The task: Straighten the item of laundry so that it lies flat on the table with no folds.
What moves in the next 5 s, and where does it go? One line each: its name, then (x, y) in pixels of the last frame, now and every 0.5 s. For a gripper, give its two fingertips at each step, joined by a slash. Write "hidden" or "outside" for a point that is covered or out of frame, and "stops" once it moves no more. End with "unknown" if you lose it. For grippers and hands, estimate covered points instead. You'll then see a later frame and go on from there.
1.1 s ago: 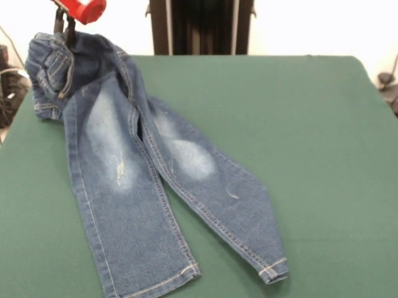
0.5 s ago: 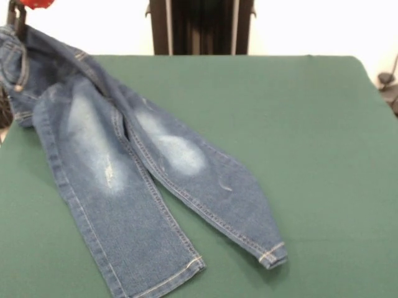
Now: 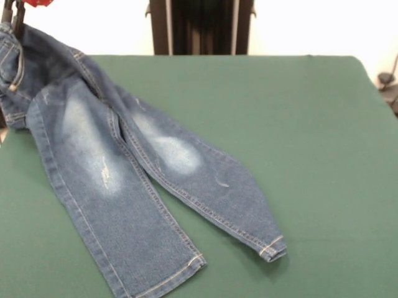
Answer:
red and black gripper: (6, 27)/(17, 39) (0, 26)/(20, 41) (0, 24)/(14, 39) (0, 19)/(10, 35) (0, 18)/(13, 33) (6, 26)/(26, 40) (32, 35)/(52, 46) (67, 43)/(82, 52) (85, 63)/(102, 71) (101, 80)/(120, 89) (98, 80)/(116, 90)

